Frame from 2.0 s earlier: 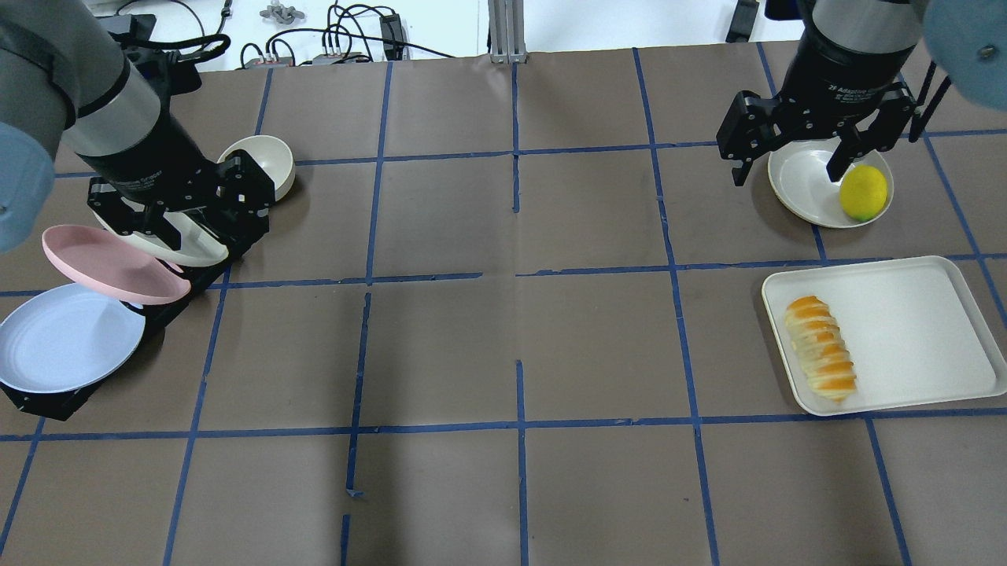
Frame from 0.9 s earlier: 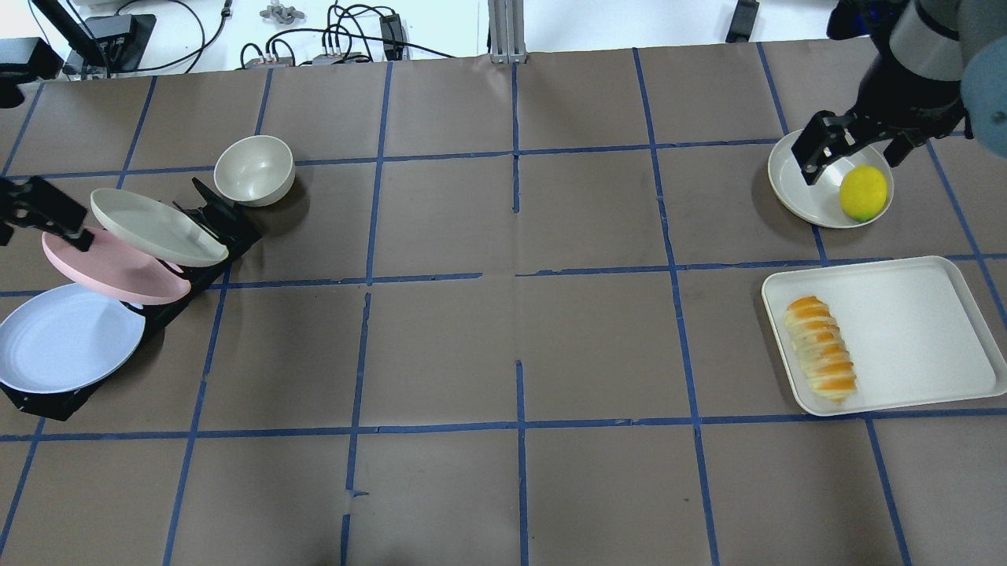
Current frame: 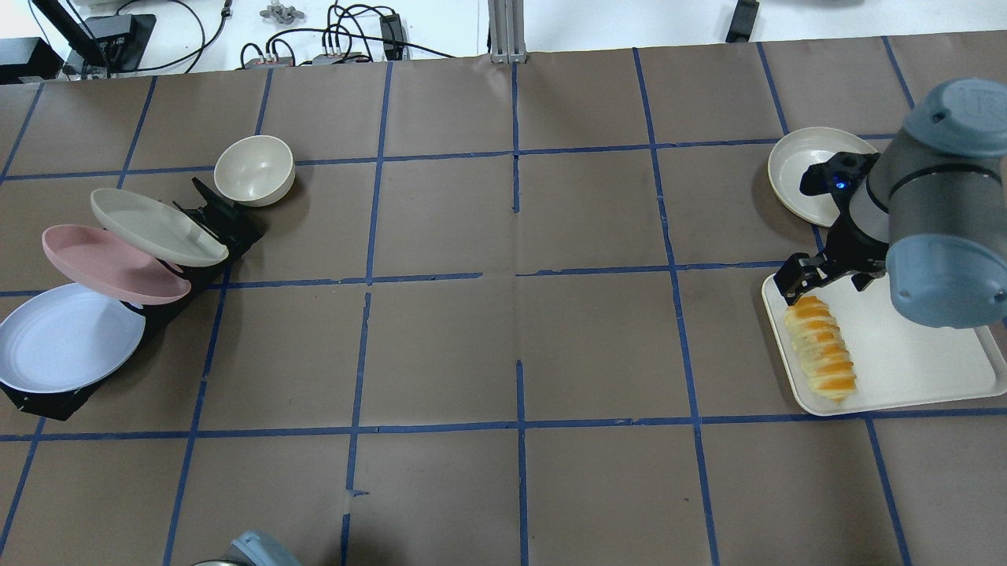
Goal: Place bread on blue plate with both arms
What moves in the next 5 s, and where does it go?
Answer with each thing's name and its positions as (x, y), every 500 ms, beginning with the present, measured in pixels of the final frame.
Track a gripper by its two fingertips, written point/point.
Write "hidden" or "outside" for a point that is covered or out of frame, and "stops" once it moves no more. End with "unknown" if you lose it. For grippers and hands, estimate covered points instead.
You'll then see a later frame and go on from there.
bread loaf: (821, 347) (821, 347) (821, 347) (821, 347) (821, 347) (836, 283) (773, 206) (662, 209) (629, 207) stops
blue plate: (69, 336) (69, 336) (69, 336) (69, 336) (69, 336) (69, 336) (69, 336) (69, 336) (36, 338) (3, 337) (39, 315)
robot's left gripper: outside outside outside outside outside/(13, 279) (32, 274)/(53, 290) (36, 289)/(55, 304) (44, 299)/(49, 302) (5, 299)/(6, 299) outside outside
robot's right gripper: (791, 297)/(855, 285) (805, 324)/(864, 316) (793, 340)/(850, 333) (791, 348)/(843, 341) (809, 347)/(825, 345) (834, 290)/(842, 290) (763, 199)/(773, 199) (653, 194)/(662, 194) (617, 199)/(626, 199) (619, 190)/(628, 190) (621, 191)/(630, 191)

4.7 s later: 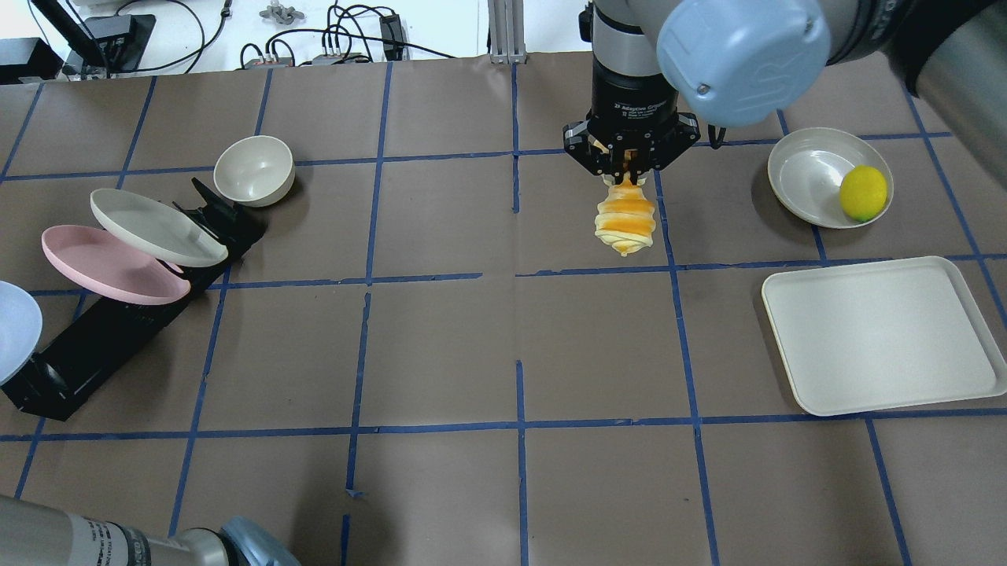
bread loaf: (626, 201) (628, 201) (632, 198) (638, 194) (633, 198) (621, 209) (585, 226) (535, 252) (509, 279) (505, 296) (513, 305)
blue plate: (0, 336) (69, 299) (225, 280) (395, 263) (475, 266) (485, 283) (489, 291) stops
robot's left gripper: outside outside (188, 254)/(190, 253) (359, 255)/(361, 254) (425, 264)/(428, 263) (426, 266)/(447, 257) (399, 265)/(456, 243) (377, 250)/(437, 237) (355, 231)/(417, 223) (351, 223)/(414, 217) (350, 222)/(413, 216)
robot's right gripper: (619, 190)/(628, 190) (621, 191)/(631, 190) (625, 184)/(634, 184) (630, 183)/(639, 182) (633, 186)/(641, 186) (618, 201)/(626, 200) (595, 215)/(603, 215) (527, 242)/(534, 242) (506, 271)/(512, 271) (493, 282)/(512, 281) (474, 275)/(533, 272)

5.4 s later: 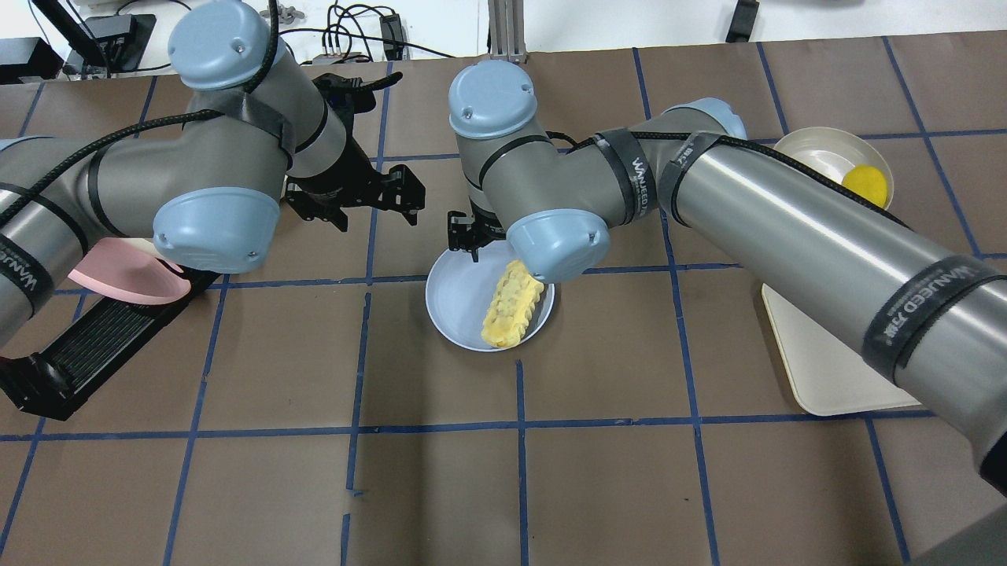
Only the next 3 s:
robot's left gripper: (349, 223)/(412, 217) (339, 216)/(403, 209) (328, 211)/(392, 206) (324, 212)/(388, 208) (322, 211)/(387, 207) (307, 213)/(374, 210) (269, 215)/(343, 216)
robot's right gripper: (480, 254)/(541, 251) (529, 180)/(596, 182) (651, 98)/(729, 84) (690, 80)/(776, 62) (699, 145)/(786, 130) (731, 182)/(823, 172) (731, 177)/(826, 173)

